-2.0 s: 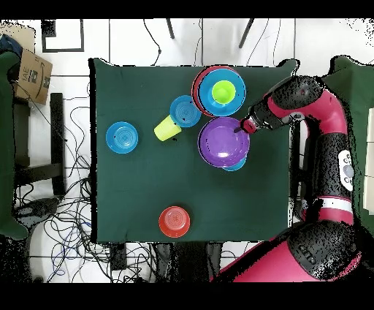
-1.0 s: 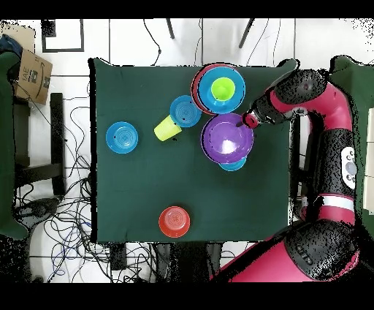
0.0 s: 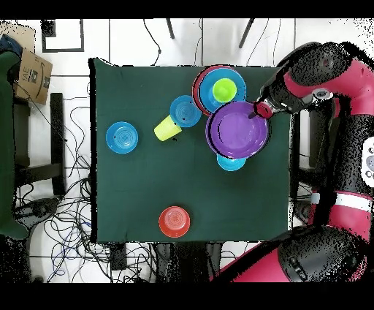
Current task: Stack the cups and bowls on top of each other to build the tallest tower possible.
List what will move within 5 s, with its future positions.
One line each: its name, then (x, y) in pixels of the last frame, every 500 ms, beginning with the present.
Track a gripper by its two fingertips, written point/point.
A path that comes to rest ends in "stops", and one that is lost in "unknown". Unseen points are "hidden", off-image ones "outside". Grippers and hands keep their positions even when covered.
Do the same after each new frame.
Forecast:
large purple bowl: (237, 130) (241, 131) (246, 121) (250, 104) (243, 97) (228, 97) (219, 94) (214, 89) (216, 87) (221, 86) (227, 86)
gripper: (250, 115)/(250, 115) (253, 118)/(253, 118) (262, 107)/(262, 107) (265, 90)/(265, 90) (256, 82)/(256, 82) (240, 82)/(240, 82) (230, 79)/(230, 79) (227, 75)/(227, 75) (228, 70)/(228, 70) (233, 69)/(233, 69) (238, 70)/(238, 70)

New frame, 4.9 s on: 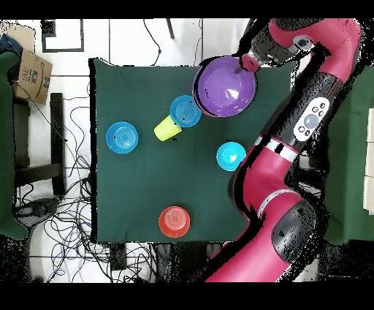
large purple bowl: (226, 86) (231, 87) (231, 88) (229, 91) (226, 94) (225, 95) (225, 96) (226, 96) (226, 97) (228, 97) (231, 103)
gripper: (237, 70)/(237, 70) (241, 71)/(241, 71) (242, 72)/(242, 72) (240, 75)/(240, 75) (236, 78)/(236, 78) (235, 79)/(235, 79) (235, 80)/(235, 80) (236, 81)/(236, 81) (236, 81)/(236, 81) (239, 82)/(239, 82) (238, 84)/(241, 80)

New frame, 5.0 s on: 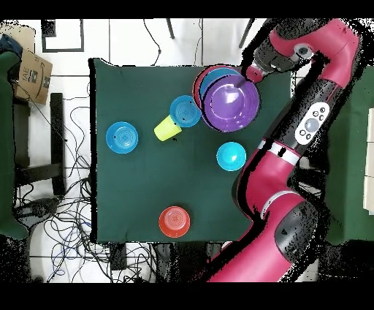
large purple bowl: (231, 103) (251, 103) (252, 101) (252, 99) (252, 98) (250, 95) (248, 94) (248, 95) (254, 97) (258, 100) (268, 99)
lime green cup: hidden (224, 102) (221, 97) (219, 96) (219, 96) (219, 96) (218, 97) (218, 99) (217, 97) (221, 94) (231, 99)
large blue bowl: (223, 91) (223, 91) (223, 91) (223, 91) (223, 91) (223, 91) (221, 92) (221, 94) (223, 94) (226, 93) (235, 97)
large red bowl: (218, 91) (218, 91) (218, 91) (218, 91) (218, 91) (218, 91) (217, 91) (217, 93) (220, 92) (222, 91) (230, 94)
gripper: (238, 84)/(241, 80) (237, 85)/(242, 77) (238, 84)/(243, 76) (240, 82)/(245, 74) (239, 82)/(244, 74) (234, 78)/(239, 69) (230, 76)/(234, 68) (229, 79)/(234, 71) (234, 85)/(239, 77) (240, 86)/(245, 78) (248, 89)/(252, 79)

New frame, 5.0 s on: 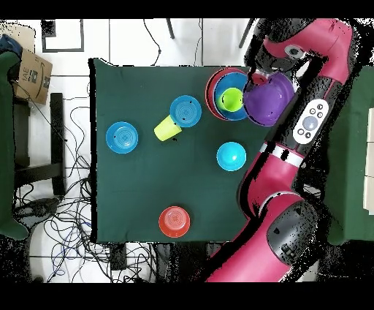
large purple bowl: (268, 99) (275, 100) (275, 100) (275, 102) (265, 103) (258, 102) (256, 104) (255, 106) (246, 103) (241, 102) (243, 105)
lime green cup: (231, 99) (238, 104) (237, 104) (239, 111) (247, 121) (250, 122) (250, 125) (249, 127) hidden hidden hidden
large blue bowl: (235, 97) (241, 99) (240, 99) (241, 105) (244, 120) (244, 127) (244, 129) stops
large red bowl: (230, 94) (235, 97) (234, 97) (235, 103) (233, 117) (232, 124) (230, 125) stops
orange cup: hidden hidden hidden (222, 102) (217, 112) (214, 117) stops
gripper: (248, 89)/(252, 79) (254, 92)/(257, 82) (254, 92)/(258, 83) (255, 93)/(258, 84) (249, 93)/(251, 83) (243, 92)/(245, 81) (240, 95)/(242, 84) (239, 97)/(241, 87) (230, 94)/(232, 83) (225, 94)/(227, 83) (231, 96)/(234, 86)

